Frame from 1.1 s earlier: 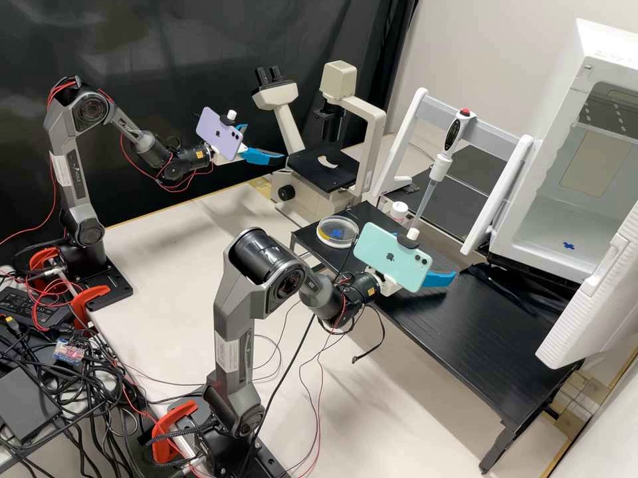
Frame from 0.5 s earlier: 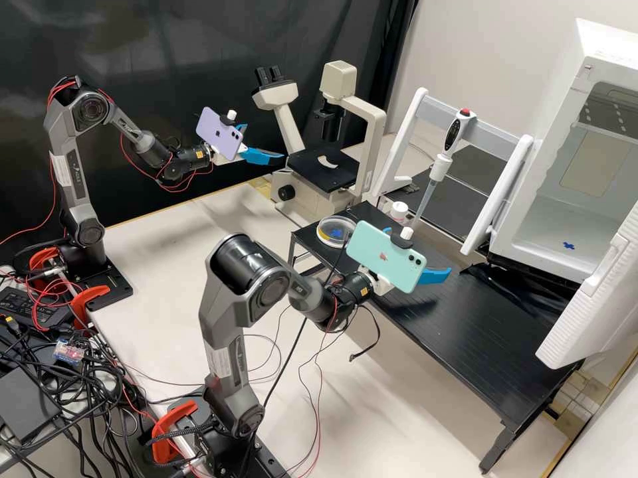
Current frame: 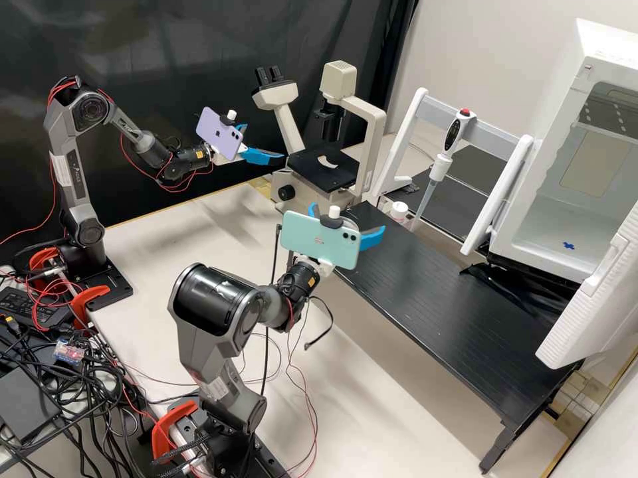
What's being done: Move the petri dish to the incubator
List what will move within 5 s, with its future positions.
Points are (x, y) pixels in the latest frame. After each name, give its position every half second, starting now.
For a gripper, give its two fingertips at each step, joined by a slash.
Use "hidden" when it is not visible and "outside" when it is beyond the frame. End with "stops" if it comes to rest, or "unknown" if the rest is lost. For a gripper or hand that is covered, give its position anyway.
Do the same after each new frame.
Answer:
clear petri dish: (337, 231) (337, 231) (337, 231) (337, 231) (342, 233) (348, 235) (379, 246) (457, 272) (520, 271) (545, 251) (565, 248)
robot's right gripper: (382, 230)/(320, 206) (368, 245)/(308, 225) (353, 238)/(324, 228) (352, 236)/(323, 226) (353, 235)/(324, 224) (354, 236)/(325, 225) (396, 255)/(367, 238) (472, 288)/(443, 262) (538, 288)/(509, 259) (564, 265)/(535, 238) (587, 264)/(560, 240)

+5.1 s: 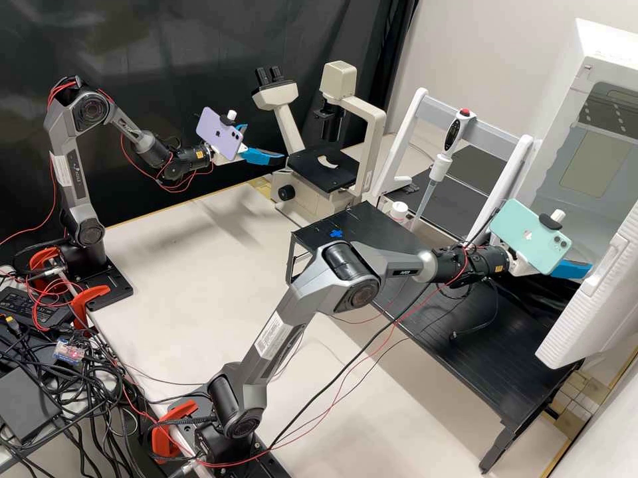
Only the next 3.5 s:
robot's right gripper: (590, 263)/(562, 239) (594, 264)/(566, 242) (596, 265)/(568, 242) (590, 259)/(563, 237) (602, 276)/(548, 232) (598, 281)/(545, 237) (596, 283)/(542, 235) (568, 305)/(514, 247)

